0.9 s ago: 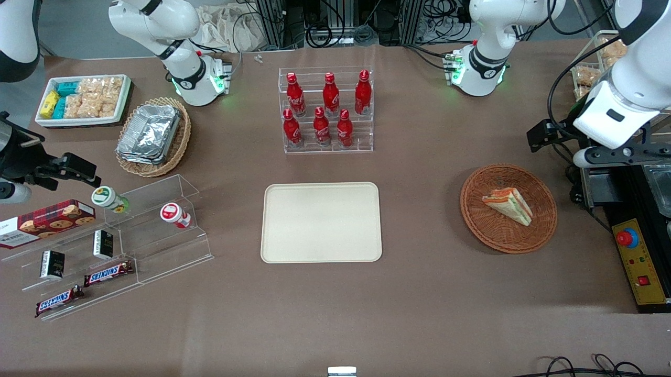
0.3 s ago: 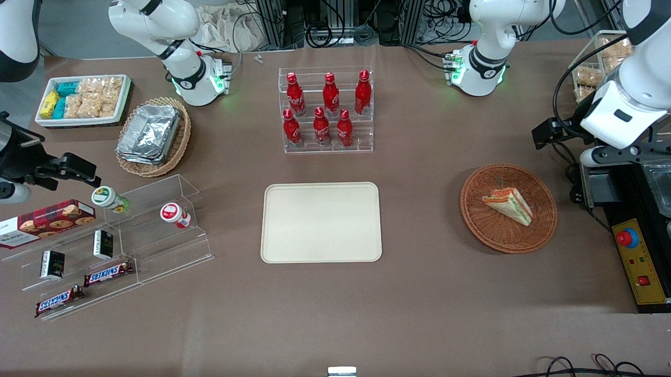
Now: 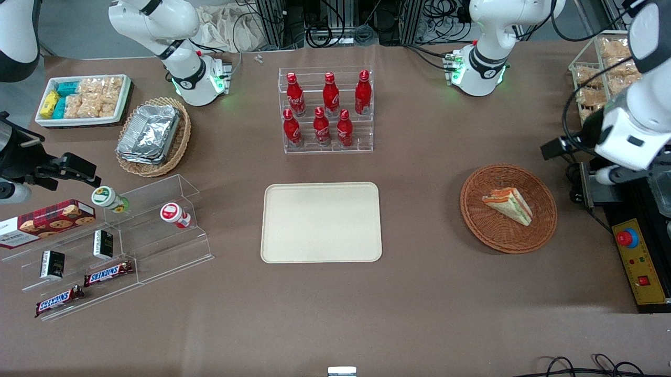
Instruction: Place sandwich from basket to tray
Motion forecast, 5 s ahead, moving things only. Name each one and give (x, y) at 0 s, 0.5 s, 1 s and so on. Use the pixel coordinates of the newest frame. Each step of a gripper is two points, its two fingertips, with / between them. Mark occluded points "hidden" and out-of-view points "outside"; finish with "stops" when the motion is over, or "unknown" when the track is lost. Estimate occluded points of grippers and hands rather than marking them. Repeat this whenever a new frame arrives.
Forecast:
triangular sandwich: (508, 204) (508, 204) (508, 204) (512, 198) (516, 192) (473, 188) (401, 201) (367, 216) stops
gripper: (544, 157)/(584, 146) (537, 197)/(558, 173) (511, 213)/(526, 189) (502, 208)/(514, 189) (516, 203)/(522, 195) (470, 181)/(476, 178) (389, 185)/(395, 184) (355, 206)/(361, 206) (359, 210)/(364, 210) (352, 212)/(374, 211) (371, 218)/(403, 213)

